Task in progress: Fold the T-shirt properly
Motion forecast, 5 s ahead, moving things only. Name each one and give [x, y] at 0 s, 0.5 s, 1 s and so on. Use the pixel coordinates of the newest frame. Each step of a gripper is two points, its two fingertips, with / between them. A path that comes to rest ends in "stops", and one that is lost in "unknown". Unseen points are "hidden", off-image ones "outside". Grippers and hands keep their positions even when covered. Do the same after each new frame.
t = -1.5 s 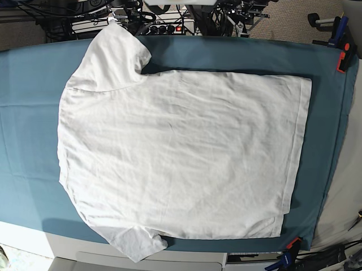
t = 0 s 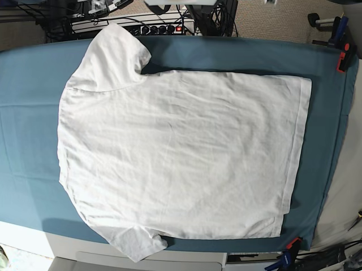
robot's left gripper: outside [278, 11]/[276, 11] [281, 27]/[280, 27] [281, 38]/[280, 38] [282, 38]/[281, 37] [282, 42]/[281, 42] [304, 82]/[292, 79] [341, 90]/[334, 91] [333, 81]/[328, 83] [331, 85]/[326, 86] [299, 89]/[293, 89]
robot's right gripper: outside [56, 9]/[56, 9] [32, 46]/[32, 46] [84, 52]/[83, 52] [87, 59]/[84, 54] [112, 60]/[108, 57] [113, 55]/[113, 55] stops

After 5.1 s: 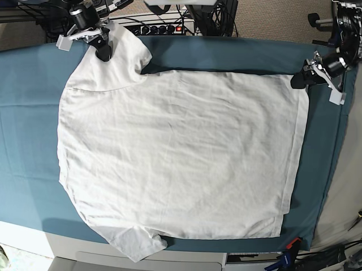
white T-shirt: [176, 148] [176, 136] [175, 124] [174, 113] [173, 108] [171, 106] [169, 122] [169, 131] stops
robot's left gripper: [302, 88]/[296, 88] [300, 87]/[299, 87] [312, 67]/[311, 67] [304, 42]/[303, 42] [301, 31]/[300, 31] [301, 40]/[300, 40] [312, 73]/[311, 73] [286, 78]/[285, 78] [296, 91]/[294, 91] [299, 100]/[298, 100] [304, 106]/[297, 104]
robot's right gripper: [113, 55]/[113, 55] [114, 55]/[114, 55] [99, 25]/[98, 25] [87, 9]/[87, 9] outside [91, 2]/[91, 2] [86, 63]/[86, 63] [98, 104]/[97, 104] [87, 112]/[86, 112] [95, 111]/[94, 111] [98, 109]/[93, 109]

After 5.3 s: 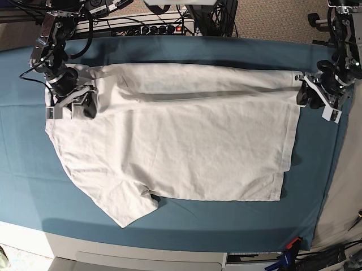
white T-shirt: [169, 134] [169, 134] [169, 134] [169, 134] [169, 134] [169, 134] [170, 130] [174, 119] [176, 114] stops
robot's left gripper: [312, 109]/[300, 105] [333, 107]/[321, 104] [339, 107]/[327, 104] [338, 105]/[327, 103] [330, 86]/[320, 86] [306, 83]/[297, 82] [296, 77]/[295, 77] [309, 61]/[308, 61] [313, 63]/[304, 61] [348, 82]/[336, 80] [351, 154]/[338, 148]
robot's right gripper: [97, 111]/[89, 111] [43, 89]/[34, 84] [69, 64]/[62, 57] [73, 75]/[69, 72] [71, 74]/[70, 73] [71, 74]/[70, 73] [72, 70]/[71, 69] [75, 49]/[74, 49] [79, 48]/[73, 45] [22, 56]/[15, 52] outside

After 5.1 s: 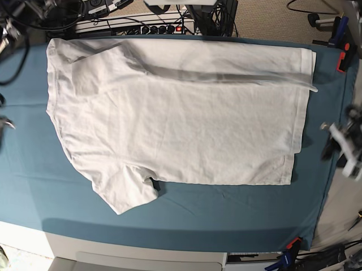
white T-shirt: [176, 113] [176, 113] [176, 113] [176, 113] [176, 113] [176, 113] [176, 113] [176, 113] [175, 113] [176, 112] [177, 104]
robot's left gripper: [339, 167]/[325, 160] [312, 199]/[302, 201] [305, 182]/[296, 185] [288, 174]/[279, 178] [277, 175]/[277, 175] [278, 175]/[277, 175] [275, 175]/[275, 175] [275, 175]/[275, 175] [277, 176]/[276, 176] [274, 173]/[273, 173] [289, 162]/[289, 162]
robot's right gripper: [3, 144]/outside [47, 175]/[37, 172] [82, 180]/[71, 177] [103, 178]/[91, 179] [90, 177]/[78, 177] [72, 180]/[61, 175] [93, 173]/[84, 167] [98, 172]/[97, 172] [88, 174]/[87, 174] [78, 160]/[77, 160] [82, 150]/[82, 150]

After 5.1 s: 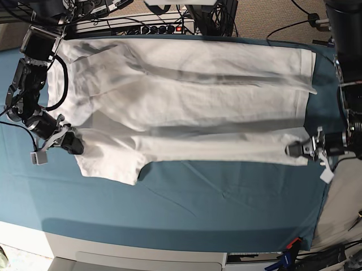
white T-shirt: [177, 103] [176, 93] [175, 86] [175, 85] [176, 83] stops
robot's left gripper: [290, 155]/[289, 155] [292, 138]/[292, 138] [292, 123]/[292, 123] [291, 121]/[291, 122] [296, 111]/[295, 111] [296, 101]/[295, 101] [298, 103]/[293, 102] [306, 117]/[301, 114] [302, 129]/[296, 124] stops
robot's right gripper: [84, 147]/[84, 147] [71, 127]/[70, 127] [79, 102]/[78, 102] [71, 100]/[71, 100] [73, 94]/[73, 95] [75, 80]/[75, 80] [76, 74]/[71, 76] [54, 109]/[49, 109] [88, 129]/[81, 128] [93, 125]/[86, 121] [88, 129]/[87, 129]

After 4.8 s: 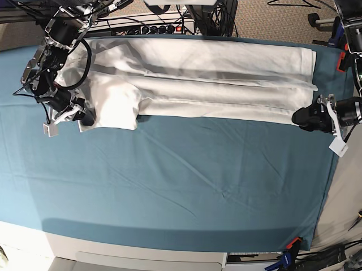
robot's left gripper: [302, 129]/[296, 124] [302, 129]/[296, 124] [301, 129]/[295, 123] [281, 127]/[275, 122] [279, 127]/[273, 122] [308, 135]/[302, 130] [318, 96]/[309, 94] [320, 95]/[311, 94] [315, 96]/[309, 97] [308, 95]/[303, 96] [310, 99]/[309, 99]
robot's right gripper: [96, 119]/[94, 118] [88, 112]/[87, 112] [103, 77]/[102, 77] [145, 57]/[144, 57] [169, 41]/[165, 45] [173, 56]/[167, 63] [167, 76]/[159, 83] [167, 79]/[160, 86] [167, 79]/[160, 86] [167, 79]/[159, 86] [95, 100]/[85, 102]

